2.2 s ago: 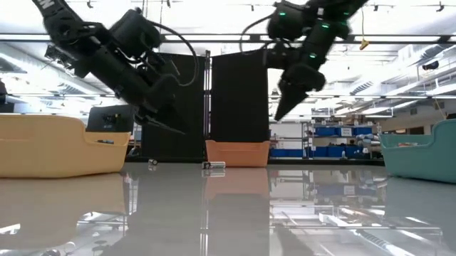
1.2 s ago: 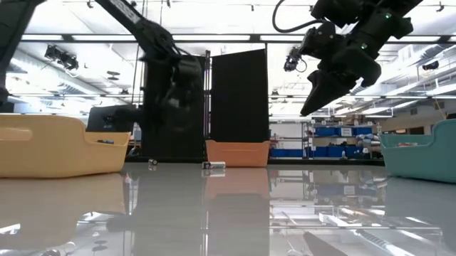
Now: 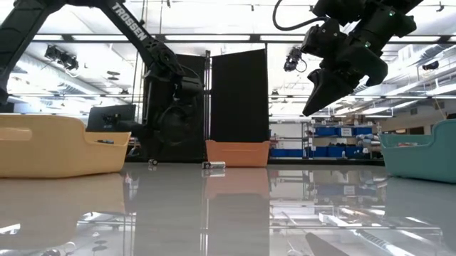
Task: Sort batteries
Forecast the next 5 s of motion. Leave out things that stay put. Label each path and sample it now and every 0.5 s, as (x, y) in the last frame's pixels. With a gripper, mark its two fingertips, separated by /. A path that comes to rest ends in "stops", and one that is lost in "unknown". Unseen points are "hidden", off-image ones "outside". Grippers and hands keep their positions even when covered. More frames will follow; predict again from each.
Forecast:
black and copper battery: (152, 162) (152, 162) (148, 162) (182, 133) (207, 98) (225, 58) (237, 45) (245, 48) (252, 51) stops
robot's left gripper: (158, 157)/(147, 159) (149, 164)/(140, 165) (139, 164)/(137, 164) (170, 143)/(169, 142) (213, 101)/(212, 99) (233, 60)/(233, 57) (247, 59)/(247, 56) (254, 64)/(254, 61) stops
robot's right gripper: (306, 114)/(306, 114) (307, 114)/(307, 114) (308, 115)/(308, 115) (310, 117)/(310, 117) (283, 96)/(283, 97) (265, 42)/(265, 49) (259, 21)/(259, 32) (260, 42)/(261, 51) (261, 45)/(261, 54) (262, 48)/(262, 56) (262, 50)/(262, 58)

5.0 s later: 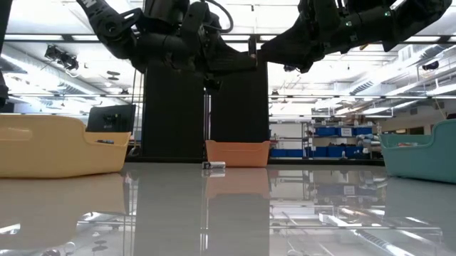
black and copper battery: (253, 50) (253, 49) (254, 49) (254, 48) (254, 48) (254, 46) (259, 39) (266, 34) (273, 40) (277, 41) (286, 47)
robot's left gripper: (254, 66)/(254, 63) (255, 65)/(254, 62) (255, 65)/(255, 63) (255, 63)/(255, 60) (255, 63)/(255, 60) (256, 60)/(256, 57) (258, 52)/(258, 49) (266, 47)/(266, 44) (277, 52)/(277, 49) (276, 58)/(277, 50) (268, 70)/(268, 64)
robot's right gripper: (262, 50)/(262, 58) (262, 50)/(262, 58) (263, 51)/(262, 59) (262, 48)/(262, 56) (262, 47)/(262, 56) (261, 34)/(260, 44) (260, 21)/(258, 33) (260, 20)/(258, 30) (260, 28)/(259, 32) (261, 29)/(260, 33) (275, 33)/(275, 36)

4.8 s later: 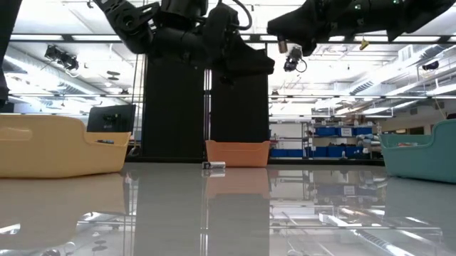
black and copper battery: (281, 40) (295, 58) (317, 74) (368, 97) hidden hidden hidden hidden hidden hidden hidden
silver and black battery: (214, 165) (214, 165) (214, 165) (214, 165) (214, 165) (214, 165) (214, 165) (214, 165) (215, 165) (218, 165) (225, 156)
robot's left gripper: (272, 68)/(273, 62) (261, 67)/(261, 61) (232, 57)/(231, 50) (224, 63)/(222, 57) (224, 65)/(222, 59) (223, 72)/(221, 66) (221, 80)/(220, 74) (208, 120)/(209, 118) (207, 146)/(213, 146) (208, 167)/(215, 168) (214, 168)/(215, 169)
robot's right gripper: (268, 26)/(267, 30) (281, 45)/(280, 48) (298, 64)/(297, 67) (336, 90)/(335, 93) (408, 125)/(406, 128) (430, 165)/(426, 164) (426, 165)/(417, 164) (383, 112)/(375, 113) (377, 111)/(369, 111) stops

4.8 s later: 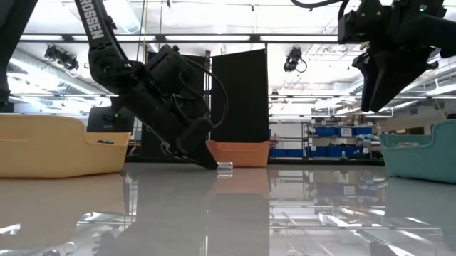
silver and black battery: (222, 165) (230, 142) (233, 140) (234, 142) hidden hidden hidden hidden hidden hidden hidden
robot's left gripper: (210, 169)/(215, 169) (223, 154)/(225, 154) (224, 107)/(225, 106) (225, 127)/(225, 127) (224, 153)/(224, 153) (222, 156)/(223, 156) (230, 146)/(231, 146) (239, 123)/(239, 123) (217, 97)/(217, 97) (203, 100)/(203, 100) (203, 96)/(203, 96)
robot's right gripper: (375, 111)/(367, 111) (373, 110)/(365, 110) (369, 110)/(362, 109) (360, 109)/(354, 108) (320, 104)/(318, 103) (307, 102)/(307, 102) (307, 102)/(307, 102) (311, 115)/(311, 115) (294, 122)/(294, 122) (290, 124)/(290, 124) (305, 111)/(305, 111)

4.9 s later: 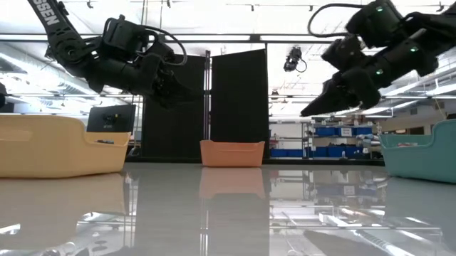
robot's left gripper: (203, 98)/(203, 98) (193, 85)/(193, 85) (165, 78)/(165, 78) (151, 84)/(151, 83) (148, 83)/(147, 83) (133, 84)/(133, 84) (127, 80)/(127, 80) (128, 81)/(127, 81) (128, 81)/(128, 80) (128, 83)/(128, 82) (129, 88)/(129, 87)
robot's right gripper: (300, 114)/(300, 114) (320, 106)/(320, 106) (326, 99)/(326, 99) (333, 99)/(333, 99) (343, 107)/(343, 107) (347, 101)/(347, 101) (349, 88)/(349, 88) (354, 82)/(354, 82) (349, 79)/(349, 79) (346, 94)/(346, 94) (345, 99)/(345, 100)

